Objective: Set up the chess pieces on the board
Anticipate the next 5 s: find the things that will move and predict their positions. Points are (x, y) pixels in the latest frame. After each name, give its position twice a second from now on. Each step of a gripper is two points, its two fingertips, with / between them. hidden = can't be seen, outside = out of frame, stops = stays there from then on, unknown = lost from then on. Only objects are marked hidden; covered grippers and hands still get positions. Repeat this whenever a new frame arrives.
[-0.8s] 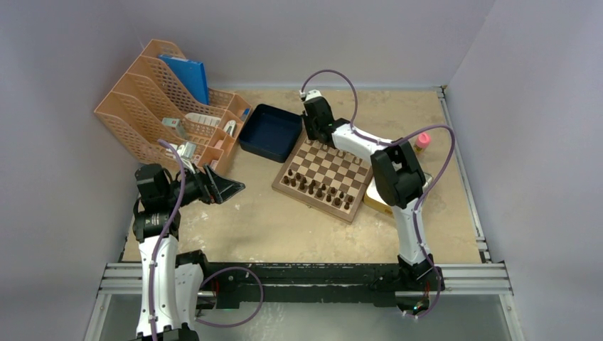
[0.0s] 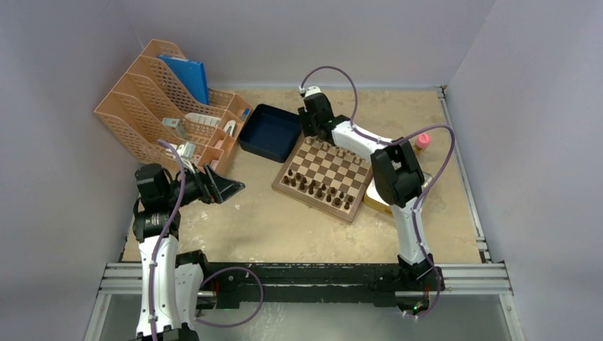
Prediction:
robot's left gripper: (230, 182)/(243, 183) (224, 167)/(238, 170) (223, 164)/(237, 166) (226, 173)/(240, 175) (237, 180)/(251, 175) (248, 180)/(263, 181) stops
robot's right gripper: (307, 128)/(316, 125) (303, 113)/(327, 107) (344, 122)/(373, 116) (345, 140)/(371, 135) (325, 131)/(333, 130) (316, 131)/(322, 129) (320, 133)/(323, 132) stops

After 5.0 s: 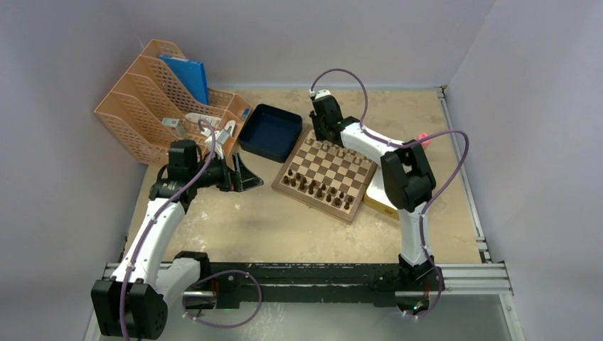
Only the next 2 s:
robot's right gripper: (320, 133)/(325, 131) (313, 119)/(327, 116) (327, 132)/(340, 130) (337, 134)/(364, 131) (351, 163)/(375, 157)

